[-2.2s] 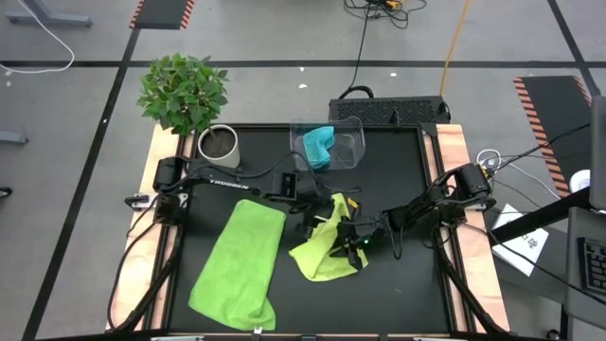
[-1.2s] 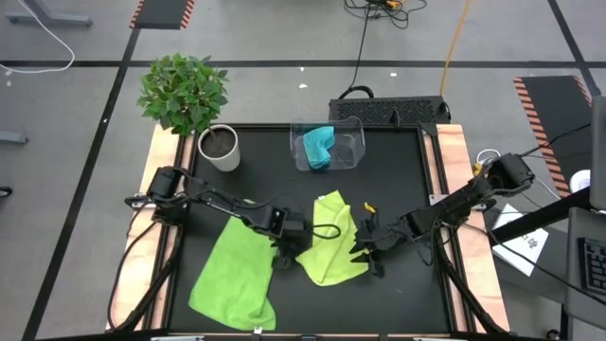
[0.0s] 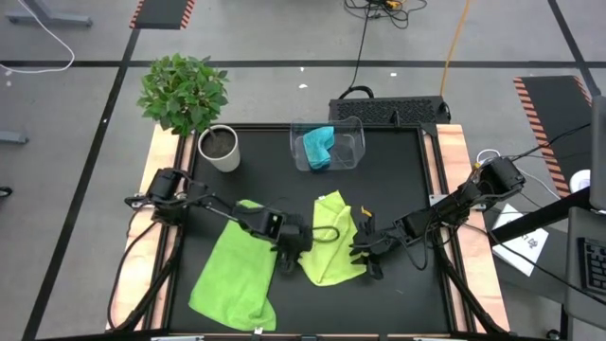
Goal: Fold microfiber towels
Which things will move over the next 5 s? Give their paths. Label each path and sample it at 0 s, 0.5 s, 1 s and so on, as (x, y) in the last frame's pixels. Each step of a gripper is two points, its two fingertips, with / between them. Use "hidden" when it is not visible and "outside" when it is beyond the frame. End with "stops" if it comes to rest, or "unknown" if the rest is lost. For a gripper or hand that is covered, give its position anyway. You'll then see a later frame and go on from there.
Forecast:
left gripper: (295, 261)/(299, 248) (296, 260)/(299, 253) (298, 259)/(300, 255) (300, 258)/(302, 255) (307, 262)/(309, 259) (320, 273)/(322, 270) (323, 276)/(325, 274) (319, 279)/(321, 277) (311, 284)/(316, 280) (308, 280)/(317, 267) (309, 240)/(312, 228)
right gripper: (350, 262)/(349, 254) (349, 258)/(348, 254) (347, 255)/(346, 253) (346, 254)/(345, 252) (345, 254)/(344, 250) (345, 258)/(344, 249) (341, 264)/(341, 253) (344, 261)/(343, 250) (347, 252)/(346, 241) (355, 242)/(353, 230) (357, 239)/(355, 227)

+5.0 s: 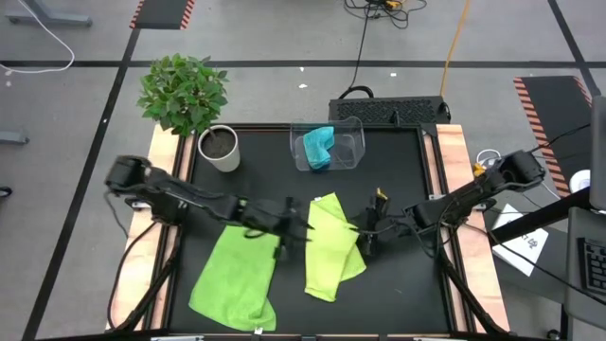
yellow microfiber towel: (332, 248) (332, 248) (332, 248) (332, 248) (332, 247) (332, 246) (331, 243) (331, 233) (331, 222) (331, 215) (330, 215)
left gripper: (312, 241)/(314, 228) (279, 233)/(281, 222) (267, 232)/(268, 222) (263, 234)/(265, 224) (263, 235)/(264, 225) stops
right gripper: (357, 239)/(355, 227) (358, 236)/(356, 226) (359, 234)/(356, 224) (357, 232)/(355, 227) (352, 228)/(351, 225) (345, 221)/(344, 218) (340, 214)/(339, 210) (337, 202)/(336, 198) (334, 191)/(334, 185) (336, 185)/(335, 177) (349, 204)/(347, 193)

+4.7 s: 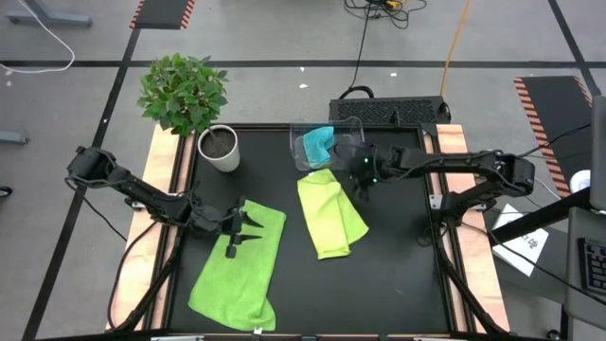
left gripper: (262, 237)/(264, 227) (260, 241)/(262, 230) (259, 247)/(260, 237) (258, 248)/(260, 239) (258, 248)/(260, 239) (258, 248)/(261, 239) (258, 251)/(261, 242) (257, 254)/(261, 243) (265, 238)/(265, 229) (281, 252)/(282, 242) (293, 263)/(295, 252)
right gripper: (341, 187)/(339, 177) (357, 219)/(354, 207) (360, 230)/(356, 220) (357, 236)/(355, 231) (357, 242)/(355, 240) (353, 251)/(352, 248) (350, 252)/(349, 249) (349, 246)/(348, 242) (348, 247)/(347, 243) (348, 247)/(347, 243) (349, 254)/(346, 244)

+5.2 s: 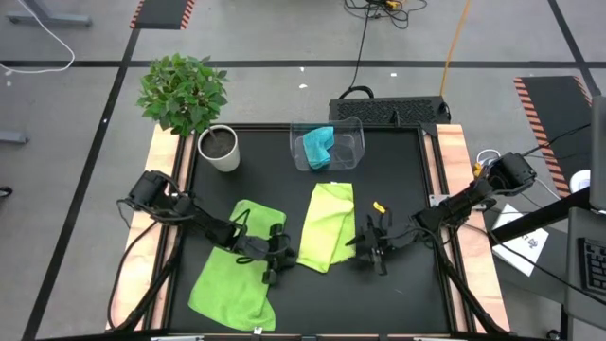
left gripper: (294, 264)/(297, 254) (294, 264)/(297, 254) (295, 260)/(299, 248) (295, 260)/(299, 248) (295, 260)/(299, 248) (298, 258)/(300, 247) (301, 259)/(303, 248) (305, 260)/(307, 250) (308, 262)/(311, 252) (311, 256)/(315, 244) (310, 267)/(312, 256)
right gripper: (349, 260)/(346, 244) (354, 270)/(341, 260) (329, 278)/(323, 263) (326, 276)/(323, 261) (323, 278)/(321, 264) (319, 273)/(319, 267) (320, 264)/(321, 260) (322, 254)/(323, 251) (324, 244)/(324, 242) (318, 244)/(318, 241) (313, 242)/(313, 239)

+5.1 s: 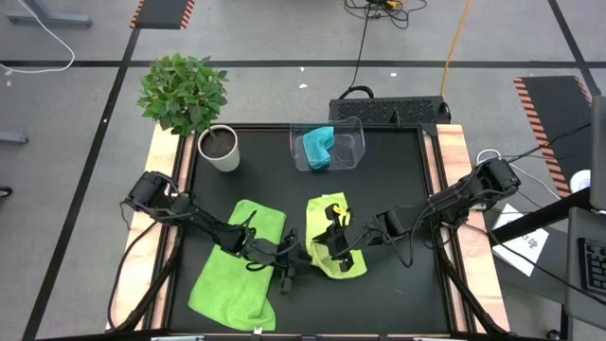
left gripper: (310, 270)/(312, 260) (304, 260)/(306, 252) (300, 254)/(302, 246) (299, 254)/(303, 242) (296, 256)/(300, 244) (294, 260)/(298, 248) stops
right gripper: (312, 242)/(312, 239) (318, 255)/(318, 252) (325, 267)/(324, 265) (333, 278)/(331, 275) (329, 244)/(329, 231) (339, 227)/(339, 214) (345, 223)/(345, 210) (345, 222)/(345, 210) (345, 221)/(345, 209) (346, 218)/(346, 206) (350, 213)/(349, 201)

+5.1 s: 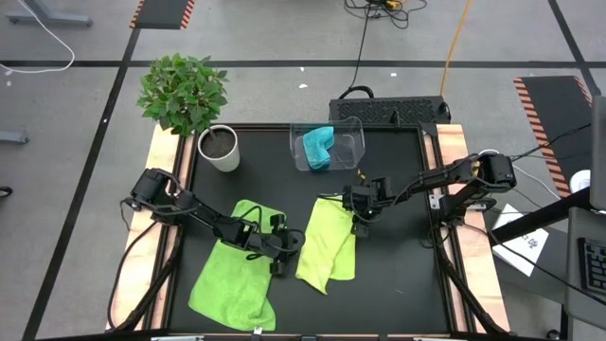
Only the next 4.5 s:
yellow microfiber towel: (329, 242) (329, 242) (329, 242) (330, 240) (334, 234) (339, 227) (342, 223) stops
right gripper: (350, 212)/(349, 201) (349, 212)/(349, 203) (349, 211)/(348, 206) (349, 207)/(348, 204) (351, 200)/(350, 197) (355, 194)/(354, 191) (357, 191)/(356, 186) (354, 203)/(354, 193) (352, 236)/(350, 225) (347, 269)/(342, 260)

